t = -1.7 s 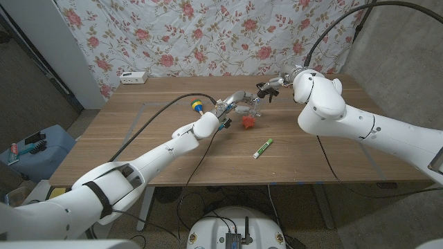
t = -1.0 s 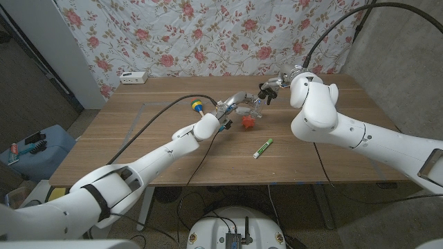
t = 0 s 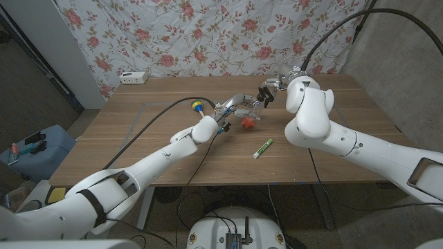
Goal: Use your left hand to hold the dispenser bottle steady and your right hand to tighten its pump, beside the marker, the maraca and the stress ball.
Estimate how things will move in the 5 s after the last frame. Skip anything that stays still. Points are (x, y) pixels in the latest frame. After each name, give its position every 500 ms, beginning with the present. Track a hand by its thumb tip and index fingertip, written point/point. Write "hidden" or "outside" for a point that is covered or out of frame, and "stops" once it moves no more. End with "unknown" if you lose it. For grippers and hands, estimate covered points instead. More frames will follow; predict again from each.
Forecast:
right robot hand: (261, 86)/(273, 89) (264, 83)/(277, 88) (266, 80)/(281, 86) (269, 80)/(287, 81) (271, 82)/(283, 77) (274, 85)/(279, 72) (276, 85)/(275, 71) (278, 85)/(271, 72) (280, 87)/(268, 75) (280, 89)/(267, 78) (280, 91)/(266, 80)

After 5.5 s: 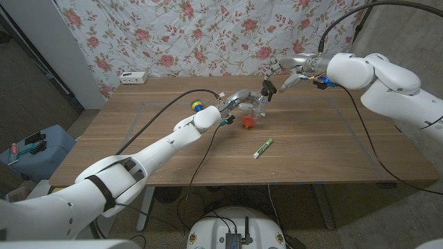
right robot hand: (280, 91)/(265, 80) (280, 91)/(265, 80) (281, 89)/(266, 77) (280, 88)/(266, 75) (279, 88)/(263, 77) (279, 89)/(262, 79) (280, 91)/(263, 81) (281, 93)/(264, 83) (280, 95)/(264, 84) (279, 95)/(264, 85) (271, 99)/(264, 85)

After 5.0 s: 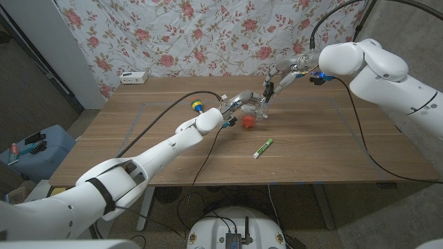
right robot hand: (271, 99)/(264, 85) (267, 96)/(266, 84) (264, 93)/(268, 84) (262, 91)/(271, 82) (262, 89)/(273, 81) (261, 87)/(275, 80) (261, 85)/(276, 79) (262, 83)/(277, 79) (263, 81)/(276, 80) stops

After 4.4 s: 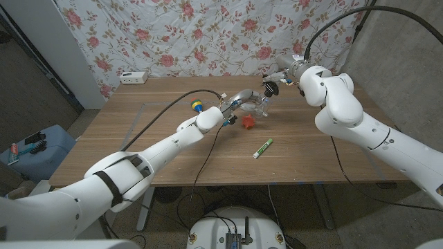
right robot hand: (263, 80)/(276, 80) (263, 78)/(277, 81) (264, 78)/(277, 82) (266, 78)/(277, 83) (265, 78)/(276, 83) (261, 77)/(276, 82) (259, 76)/(276, 80) (260, 76)/(278, 77) (263, 80)/(281, 72) (269, 82)/(278, 70) (276, 84)/(275, 69)

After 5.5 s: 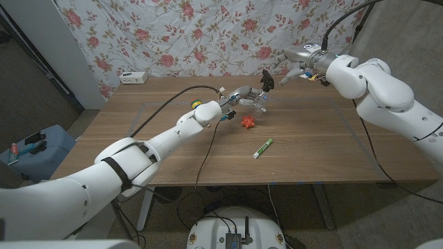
robot's right hand: (274, 75) (276, 74) (275, 75) (274, 75) (272, 78) (271, 81) (272, 84) stops

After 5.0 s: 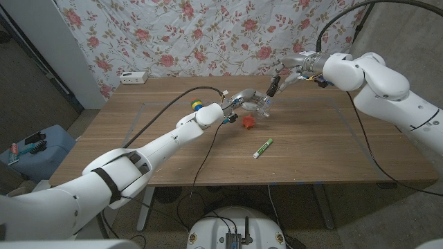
right robot hand: (278, 91)/(275, 75) (275, 93)/(276, 77) (272, 92)/(277, 78) (270, 90)/(279, 79) (268, 88)/(281, 79) (267, 85)/(281, 81) (265, 84)/(280, 82) stops

